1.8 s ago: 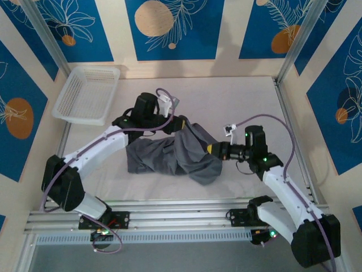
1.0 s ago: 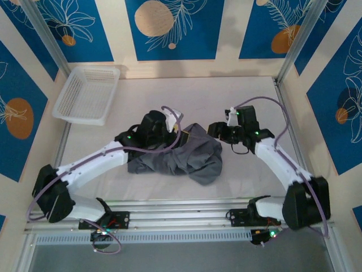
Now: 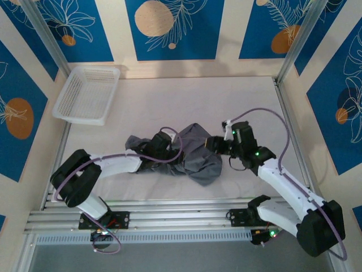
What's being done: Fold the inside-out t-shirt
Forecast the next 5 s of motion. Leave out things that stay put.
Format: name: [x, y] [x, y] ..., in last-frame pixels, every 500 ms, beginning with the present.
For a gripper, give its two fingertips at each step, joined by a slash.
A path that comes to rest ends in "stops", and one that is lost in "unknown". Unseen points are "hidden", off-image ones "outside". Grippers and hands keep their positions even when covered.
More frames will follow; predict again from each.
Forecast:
gray t-shirt: [177, 154] [177, 154] [177, 154] [182, 149] [185, 145] [191, 147] [197, 150] [197, 148] [197, 146] [201, 140] [208, 131]
robot's left gripper: [171, 152]/[181, 155] [171, 150]/[182, 153] [171, 150]/[181, 153] [186, 160]/[198, 167] [206, 167]/[210, 171] [164, 95]/[164, 95] [156, 124]/[165, 125] [184, 138]/[197, 143] [192, 142]/[192, 142] [150, 95]/[150, 95] [137, 79]/[137, 79]
robot's right gripper: [206, 142]/[213, 143] [203, 136]/[210, 138] [202, 138]/[202, 138] [215, 105]/[215, 105] [225, 101]/[225, 101] [269, 81]/[269, 81] [258, 115]/[258, 115] [252, 122]/[252, 122] [253, 121]/[253, 121] [284, 98]/[284, 98] [321, 79]/[321, 79]

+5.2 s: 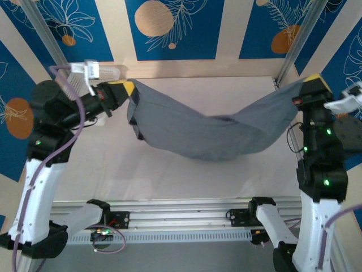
gray t-shirt: [210, 128] [204, 150] [203, 154] [203, 154] [204, 144] [212, 96] [216, 93] [206, 119] [207, 131] [209, 138] [208, 139]
robot's left gripper: [134, 82]/[134, 82] [159, 124]/[159, 124] [154, 124]/[162, 122] [150, 131]/[157, 129] [154, 129]/[154, 129] [89, 38]/[89, 38] [74, 47]/[74, 47] [98, 43]/[98, 43] [130, 60]/[140, 60] [155, 84]/[161, 84] [157, 125]/[157, 125]
robot's right gripper: [316, 74]/[316, 74] [250, 114]/[250, 114] [247, 113]/[247, 113] [245, 113]/[245, 113] [247, 111]/[247, 111] [326, 25]/[326, 25] outside outside [237, 28]/[247, 32] [238, 57]/[247, 61] [243, 130]/[244, 131]

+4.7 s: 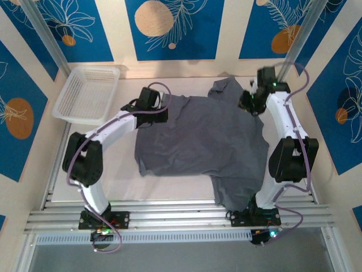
gray t-shirt: [209, 141] [207, 139] [205, 137] [204, 136] [204, 136] [203, 134] [203, 134] [201, 128] [200, 124] stops
robot's left gripper: [166, 115]/[166, 115] [151, 125]/[151, 125] [140, 118]/[140, 117] [134, 109]/[140, 107] [135, 137]/[141, 135] [126, 159]/[134, 157] [135, 168]/[139, 168] [133, 146]/[133, 146] [128, 127]/[134, 127] [134, 131]/[140, 131] [130, 123]/[130, 123]
robot's right gripper: [240, 106]/[242, 106] [237, 126]/[237, 126] [221, 104]/[221, 104] [254, 118]/[257, 121] [252, 171]/[256, 178] [242, 154]/[242, 154] [239, 153]/[239, 153] [248, 143]/[248, 143] [247, 134]/[247, 134] [243, 133]/[244, 133] [258, 133]/[258, 133]

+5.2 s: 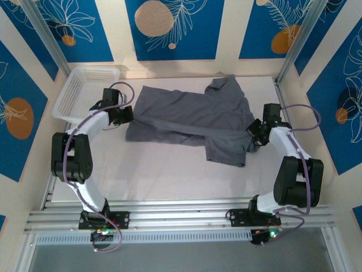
gray t-shirt: [199, 120] [199, 120] [198, 121] [198, 121] [197, 121] [195, 130] [194, 132] [193, 128] [192, 123] [192, 124] [192, 130]
robot's left gripper: [132, 117]/[132, 117] [127, 124]/[127, 124] [127, 133]/[127, 133] [128, 135]/[128, 135] [120, 136]/[120, 136] [118, 162]/[118, 162] [118, 158]/[118, 158] [123, 135]/[123, 135] [123, 139]/[123, 139] [122, 162]/[122, 162] [120, 159]/[120, 159]
robot's right gripper: [254, 133]/[254, 133] [255, 131]/[255, 131] [248, 135]/[252, 140] [242, 140]/[246, 144] [248, 142]/[248, 142] [254, 162]/[254, 162] [254, 161]/[254, 161] [253, 142]/[253, 142] [250, 134]/[250, 134] [256, 151]/[256, 151] [257, 153]/[257, 153]

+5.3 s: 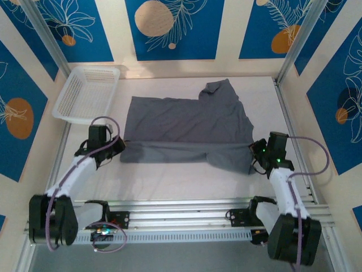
gray t-shirt: [192, 130] [192, 130] [192, 130] [192, 130] [192, 128] [192, 128] [192, 128] [192, 128] [189, 136] [187, 146] [187, 148]
robot's left gripper: [123, 145]/[123, 145] [126, 147]/[130, 145] [133, 139]/[143, 137] [135, 149]/[145, 147] [136, 152]/[146, 150] [139, 152]/[149, 150] [145, 150]/[155, 149] [149, 140]/[149, 140] [137, 149]/[137, 149] [128, 166]/[135, 162] [124, 135]/[136, 133]
robot's right gripper: [254, 146]/[254, 146] [248, 137]/[253, 144] [251, 151]/[257, 162] [242, 164]/[242, 164] [236, 124]/[237, 126] [229, 132]/[235, 139] [214, 138]/[217, 140] [222, 127]/[227, 131] [237, 147]/[237, 148] [236, 155]/[239, 158] [233, 105]/[242, 108]

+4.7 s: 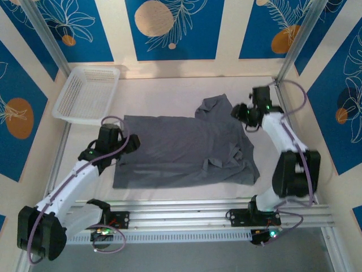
gray t-shirt: [187, 148] [187, 148] [188, 148] [188, 148] [188, 148] [188, 148] [189, 147] [190, 152] [191, 156] stops
robot's left gripper: [126, 144]/[137, 141] [123, 130]/[134, 128] [123, 117]/[132, 116] [119, 117]/[128, 117] [123, 118]/[132, 117] [128, 117]/[128, 117] [126, 120]/[126, 120] [122, 128]/[122, 128] [118, 130]/[118, 130] [117, 148]/[125, 144] [136, 138]/[146, 135]
robot's right gripper: [234, 114]/[243, 119] [230, 111]/[239, 114] [236, 110]/[236, 110] [237, 106]/[237, 106] [236, 106]/[236, 106] [241, 106]/[241, 106] [242, 107]/[242, 107] [245, 121]/[245, 121] [249, 122]/[249, 122] [246, 132]/[252, 137] [214, 115]/[224, 117]

